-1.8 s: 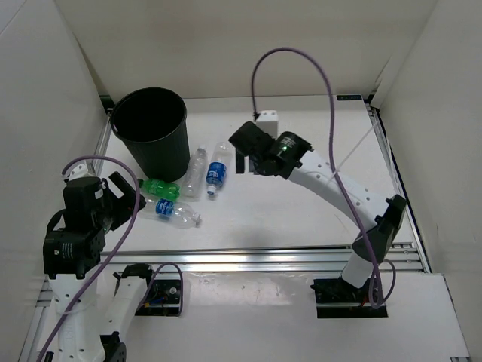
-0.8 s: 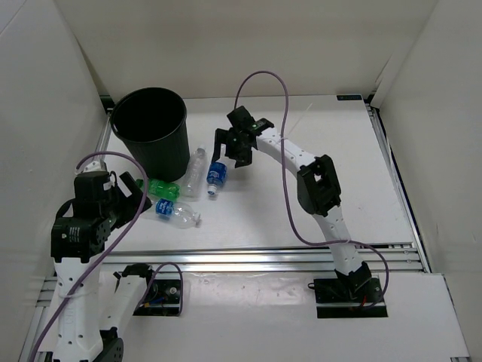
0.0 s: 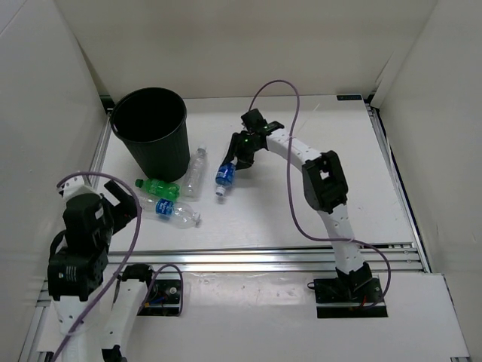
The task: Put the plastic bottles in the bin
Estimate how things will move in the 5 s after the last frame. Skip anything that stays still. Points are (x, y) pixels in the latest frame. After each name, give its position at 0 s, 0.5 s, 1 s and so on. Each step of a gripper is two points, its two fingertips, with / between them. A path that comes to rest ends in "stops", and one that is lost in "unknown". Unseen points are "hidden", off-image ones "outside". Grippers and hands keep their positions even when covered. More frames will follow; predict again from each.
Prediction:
clear bottle with blue label: (227, 170) (202, 78) (160, 107) (145, 125) hidden hidden hidden hidden hidden hidden hidden
clear unlabeled bottle: (195, 173) (195, 173) (195, 173) (195, 173) (195, 173) (195, 173) (195, 173) (201, 175) (196, 105) (182, 87) (168, 101)
robot's left gripper: (108, 215)/(133, 198) (115, 213)/(140, 195) (121, 216)/(145, 198) (122, 211)/(144, 191) (127, 216)/(145, 194) (131, 223)/(147, 200) (126, 223)/(143, 201) (125, 225)/(143, 203) (129, 226)/(144, 203) (125, 219)/(145, 197) (129, 214)/(148, 193)
robot's right gripper: (224, 164)/(233, 169) (203, 78)/(213, 83) (151, 105)/(163, 101) (205, 49)/(231, 54) (226, 146)/(241, 159) (211, 157)/(225, 169) (190, 166)/(204, 178) (196, 175)/(202, 180) (207, 139)/(215, 143) (170, 90)/(178, 92) (160, 103)/(169, 103)

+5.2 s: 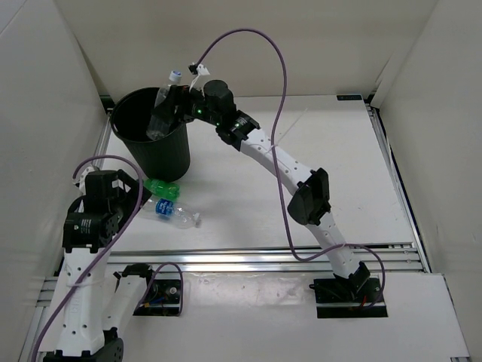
clear unlabeled bottle: (163, 107) (160, 146) hidden (157, 152) hidden (157, 152) (157, 152) (157, 152) hidden hidden hidden
clear bottle with blue label: (170, 211) (170, 211) (170, 211) (170, 214) (169, 229) (117, 147) (126, 125) (161, 126) (159, 131) stops
robot's left gripper: (129, 215)/(148, 193) (144, 224)/(159, 202) (152, 222)/(165, 200) (149, 221)/(161, 201) (157, 227)/(163, 216) (87, 141)/(96, 128) (83, 93)/(104, 74) (93, 150)/(107, 127) (156, 217)/(157, 196) (157, 207)/(159, 188) (153, 200)/(157, 180)
robot's right gripper: (153, 110)/(173, 106) (208, 71)/(233, 70) (233, 127)/(260, 123) (228, 147)/(254, 139) (226, 168)/(251, 156) (225, 178)/(250, 166) (233, 176)/(258, 164) (245, 172)/(269, 164) (241, 181)/(264, 175) (243, 183)/(265, 177) (251, 184)/(274, 181)

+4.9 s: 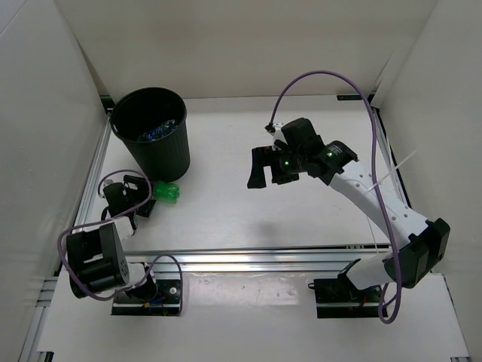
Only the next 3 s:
green plastic bottle: (158, 189) (159, 189) (160, 203) (130, 166) (120, 105) (142, 109) (162, 127)
robot's left gripper: (154, 199)/(157, 180) (153, 194)/(157, 176) (154, 204)/(158, 189) (123, 182)/(128, 166) (90, 84)/(101, 67) (100, 100)/(121, 83) (97, 180)/(120, 163)
robot's right gripper: (249, 185)/(272, 180) (252, 184)/(275, 181) (255, 181)/(278, 179) (248, 189)/(271, 186) (249, 192)/(273, 189) (260, 176)/(285, 177) (286, 161)/(313, 165)

